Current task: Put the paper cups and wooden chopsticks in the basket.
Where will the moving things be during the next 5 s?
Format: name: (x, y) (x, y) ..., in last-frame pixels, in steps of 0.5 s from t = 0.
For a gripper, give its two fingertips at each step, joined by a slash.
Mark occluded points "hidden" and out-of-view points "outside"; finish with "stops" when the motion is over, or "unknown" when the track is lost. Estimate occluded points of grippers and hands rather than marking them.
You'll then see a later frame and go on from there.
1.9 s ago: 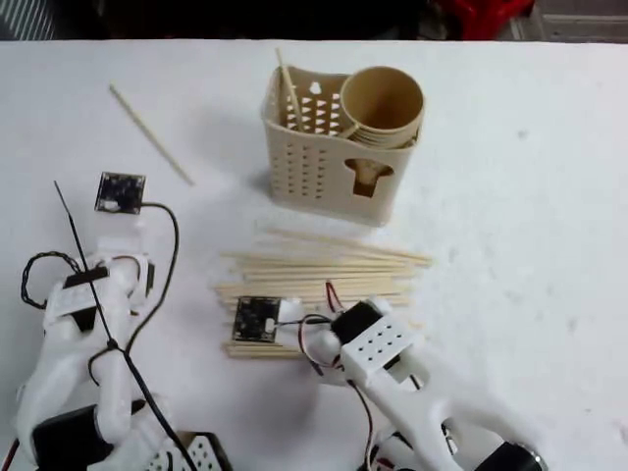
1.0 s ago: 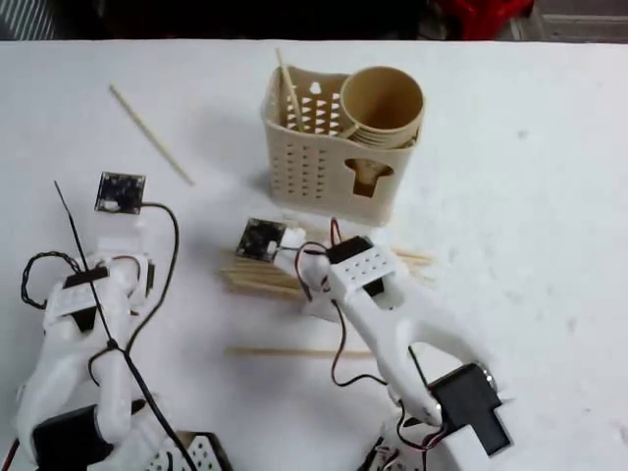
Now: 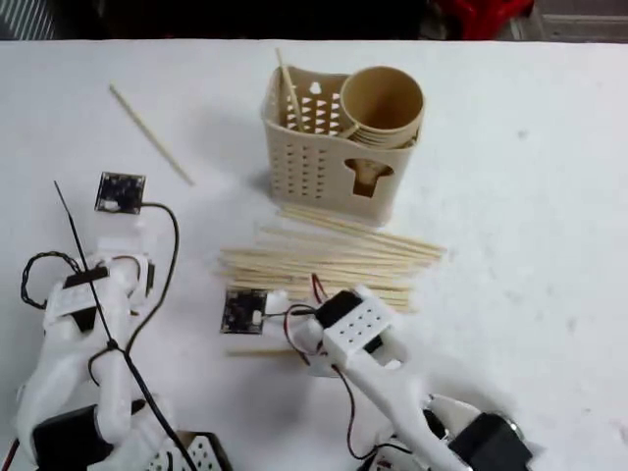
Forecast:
wooden chopstick: (320, 353) (319, 345) hidden (276, 63) hidden hidden hidden hidden (321, 152) stops
right gripper: (305, 360)/(307, 342) (303, 347)/(304, 339) (302, 308)/(304, 300) (282, 90)/(290, 85) (283, 107)/(296, 100) (284, 124)/(301, 114) (285, 155)/(303, 142) (282, 240)/(292, 226) (280, 292)/(285, 278) (278, 293)/(283, 280) (281, 297)/(286, 285)

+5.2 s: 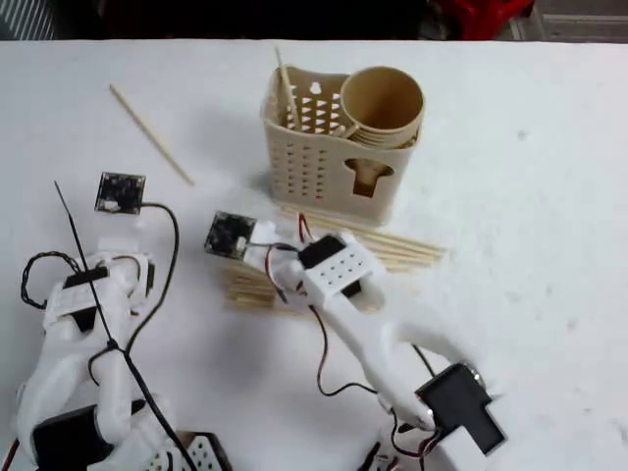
right gripper: (284, 299)/(287, 287) (286, 306)/(290, 294) (286, 305)/(290, 294) (286, 305)/(290, 293) (286, 304)/(289, 292) (286, 303)/(289, 291) (288, 305)/(291, 293) (290, 307)/(293, 294) (289, 315)/(292, 302) (287, 324)/(290, 310) (286, 329)/(288, 316)

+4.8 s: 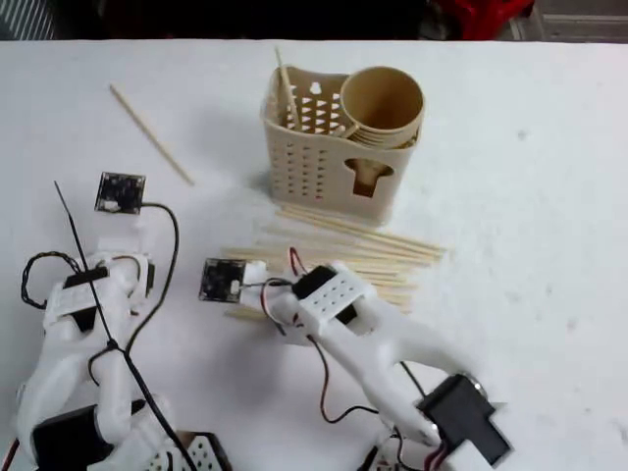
wooden chopstick: (316, 323) (316, 323) (316, 323) (318, 317) (320, 313) (320, 312) (320, 310) (320, 309) (318, 309) (317, 309) (317, 315)
right gripper: (286, 329)/(289, 315) (284, 330)/(286, 316) (282, 331)/(284, 318) (287, 318)/(289, 306) (290, 309)/(292, 297) (290, 307)/(291, 295) (289, 305)/(291, 292) (289, 303)/(291, 290) (290, 304)/(292, 291) (292, 303)/(294, 291) (292, 307)/(294, 296)

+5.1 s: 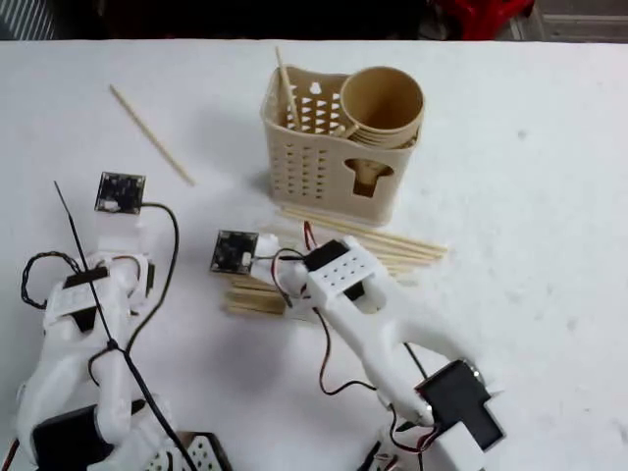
wooden chopstick: (317, 317) (313, 316) (309, 316) hidden hidden (286, 162) (283, 88) (281, 40) (286, 53) (295, 100) (297, 110)
right gripper: (292, 308)/(294, 297) (289, 313)/(291, 303) (286, 318)/(287, 309) (284, 290)/(286, 282) (282, 237)/(286, 230) (277, 163)/(285, 156) (265, 65)/(275, 60) (260, 9)/(272, 4) (270, 40)/(284, 33) (286, 106)/(305, 95) (278, 266)/(284, 249)

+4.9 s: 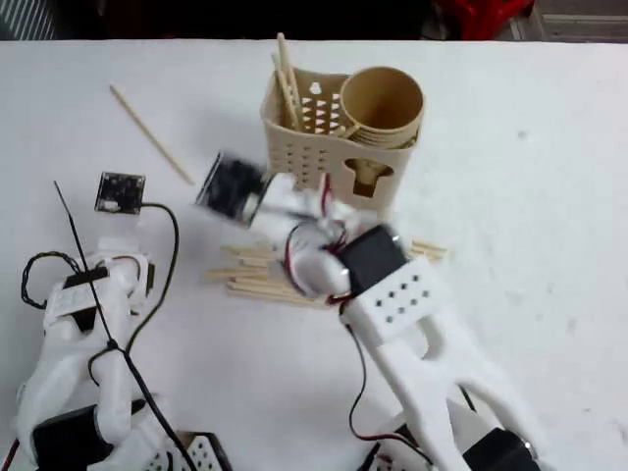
wooden chopstick: (317, 304) (317, 304) (314, 307) (312, 309) (312, 309) hidden (278, 81) (272, 44) hidden hidden hidden
right gripper: (277, 252)/(284, 235) (283, 320)/(286, 303) (283, 320)/(286, 303) (283, 316)/(286, 303) (283, 306)/(286, 297) (282, 227)/(288, 220) (268, 74)/(278, 69) (251, 12)/(264, 8) (269, 35)/(285, 29) (287, 57)/(306, 50) (294, 108)/(313, 99)

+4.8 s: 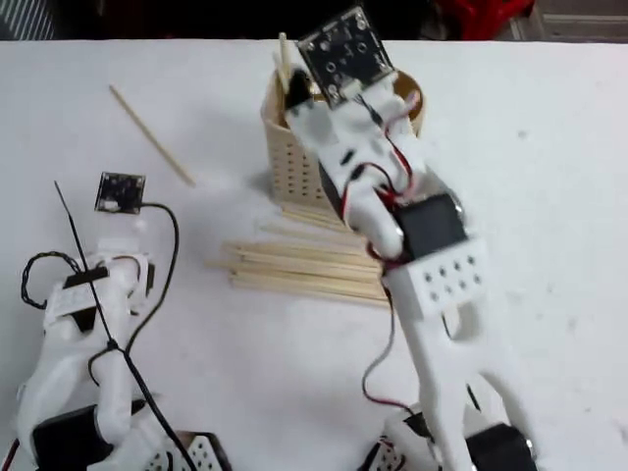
wooden chopstick: (320, 294) (320, 294) (320, 294) (320, 294) (320, 294) (320, 294) (320, 294) (321, 292) (319, 298) (308, 309) (292, 259)
right gripper: (297, 71)/(319, 63) (290, 163)/(305, 152) (282, 256)/(290, 242) (278, 311)/(282, 295) (278, 310)/(282, 293) (279, 309)/(282, 292) (281, 306)/(285, 290) (286, 302)/(289, 286) (288, 304)/(290, 291) (287, 311)/(289, 303) (281, 251)/(285, 244)

